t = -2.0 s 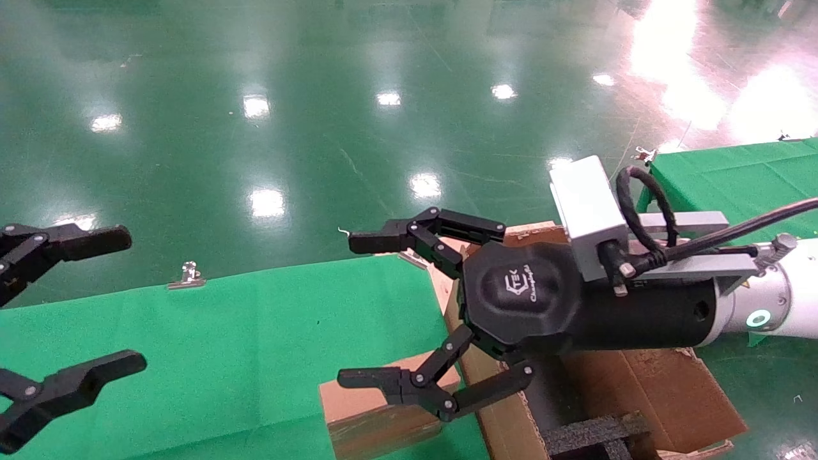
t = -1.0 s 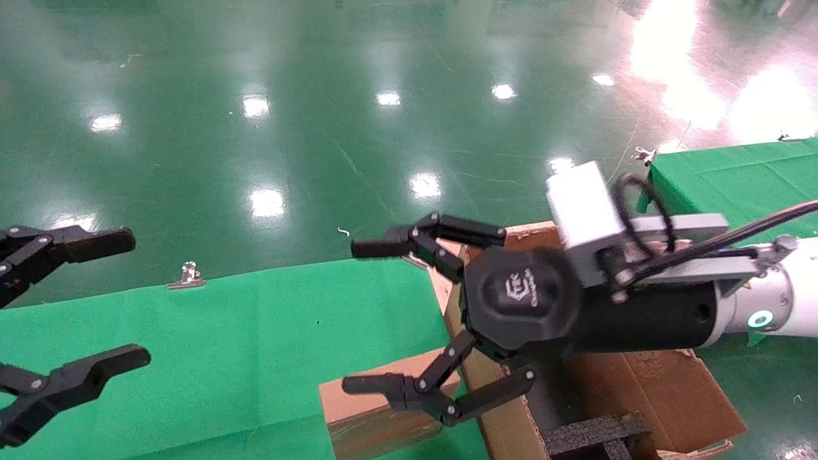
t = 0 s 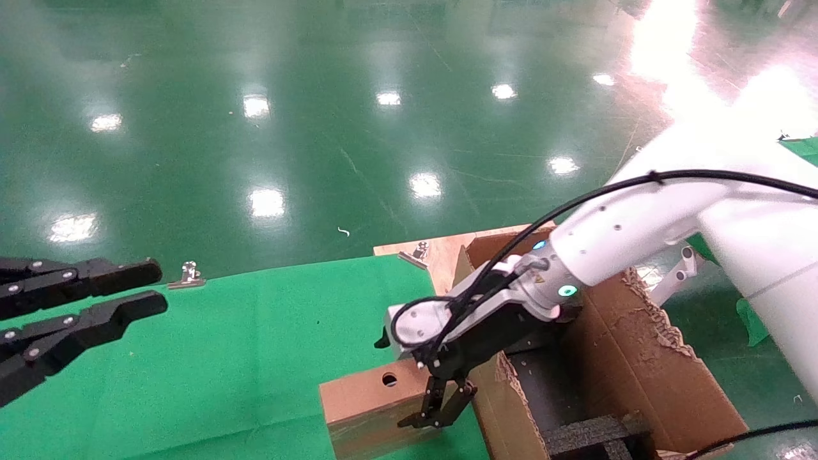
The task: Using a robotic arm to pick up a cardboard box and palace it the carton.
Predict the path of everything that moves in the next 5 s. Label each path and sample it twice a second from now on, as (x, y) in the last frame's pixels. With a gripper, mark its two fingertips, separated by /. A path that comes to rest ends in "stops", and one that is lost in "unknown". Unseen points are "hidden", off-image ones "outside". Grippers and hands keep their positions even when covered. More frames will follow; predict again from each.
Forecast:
small cardboard box with hole: (389, 408) (389, 408) (389, 408) (389, 408) (389, 328) (446, 231) (558, 235) (607, 265) (615, 265) (620, 275) (627, 290)
robot's left gripper: (93, 311)/(86, 273) (94, 296)/(92, 285) (94, 305)/(89, 278) (87, 330)/(75, 260) (74, 352)/(58, 248) (70, 358)/(52, 245) stops
robot's right gripper: (400, 410)/(382, 348) (421, 405)/(395, 350) (419, 404)/(395, 352) (411, 398)/(395, 363) (405, 328)/(399, 309) (450, 199)/(447, 180) (569, 208)/(568, 191) (636, 258)/(638, 243) (637, 251)/(643, 239) (646, 261)/(656, 256) (649, 269)/(660, 266)

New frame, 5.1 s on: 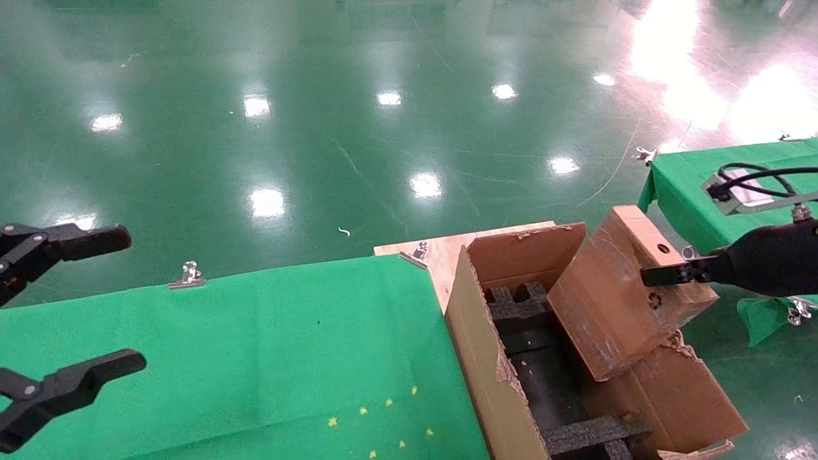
small cardboard box with hole: (629, 293) (644, 305) (632, 323) (616, 332) (608, 343) (601, 351) (598, 356) (597, 359) (596, 360) (592, 366) (585, 373)
robot's right gripper: (651, 270)/(663, 268) (657, 286)/(669, 284) (642, 302)/(654, 299) (622, 312)/(633, 309) (607, 327)/(617, 324) (596, 341)/(605, 339) (590, 355)/(598, 353) (588, 357)/(598, 354) (581, 346)/(601, 341) (567, 286)/(601, 278) (500, 200)/(540, 193)

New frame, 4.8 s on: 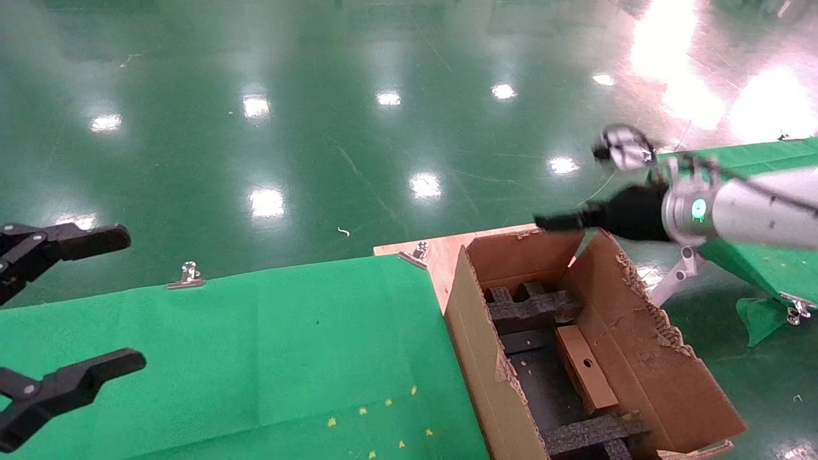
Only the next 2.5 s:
robot's right gripper: (535, 229)/(574, 220) (457, 170)/(495, 170) (436, 179)/(473, 176) (393, 218)/(426, 197) (362, 263)/(387, 217) (350, 312)/(363, 235)

